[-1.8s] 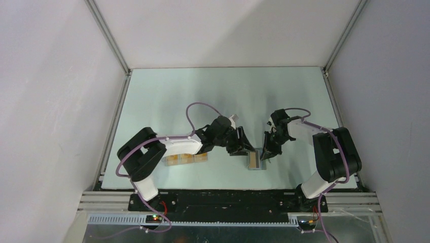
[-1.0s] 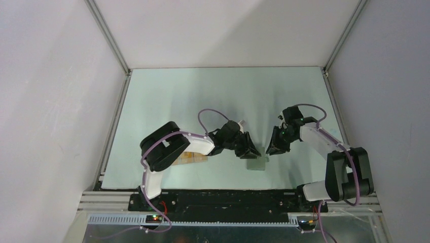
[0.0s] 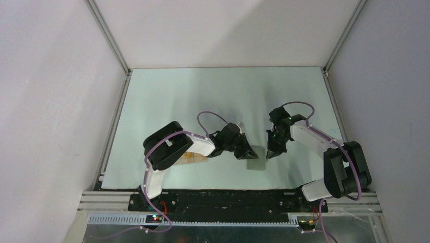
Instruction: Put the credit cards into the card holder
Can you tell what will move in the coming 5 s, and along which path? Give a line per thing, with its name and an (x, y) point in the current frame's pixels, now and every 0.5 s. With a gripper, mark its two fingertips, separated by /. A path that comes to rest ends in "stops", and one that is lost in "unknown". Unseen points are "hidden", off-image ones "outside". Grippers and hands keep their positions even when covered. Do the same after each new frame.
robot's left gripper: (258, 157)/(258, 157) (258, 157)/(258, 157) (251, 156)/(252, 156) (252, 156)/(254, 155) (259, 151)/(262, 149) (255, 157)/(255, 157) (254, 157)/(257, 156) (256, 157)/(258, 156) (258, 158)/(258, 158) (258, 157)/(258, 157) (258, 154)/(258, 154)
robot's right gripper: (268, 157)/(268, 157) (262, 156)/(262, 156) (258, 156)/(259, 156) (253, 148)/(262, 150) (268, 151)/(268, 151) (265, 157)/(265, 157) (263, 159)/(263, 159) (262, 159)/(262, 159) (262, 159)/(262, 159) (259, 152)/(265, 155) (261, 151)/(269, 156)

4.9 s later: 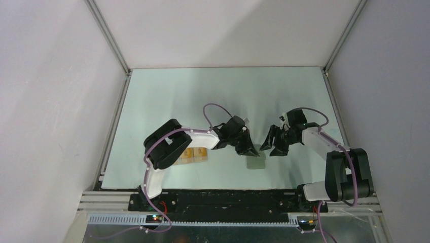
robot's right gripper: (260, 149)/(269, 154) (260, 154)/(267, 158) (260, 154)/(266, 158) (261, 155)/(265, 158) (261, 155)/(265, 158) (261, 156)/(264, 158) (261, 157)/(263, 158) (261, 158)/(263, 159) (260, 158)/(266, 161) stops

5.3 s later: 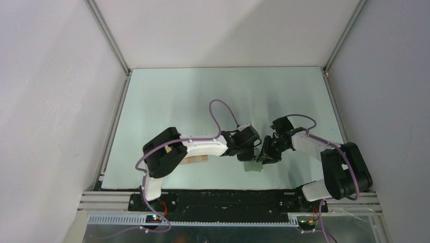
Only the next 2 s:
robot's left gripper: (253, 160)/(253, 160) (251, 159)/(254, 159) (235, 146)/(246, 145) (218, 141)/(234, 138) (181, 123)/(197, 118)
robot's right gripper: (258, 161)/(262, 163) (258, 161)/(261, 162) (256, 161)/(260, 162) (253, 154)/(262, 157) (261, 135)/(277, 140)

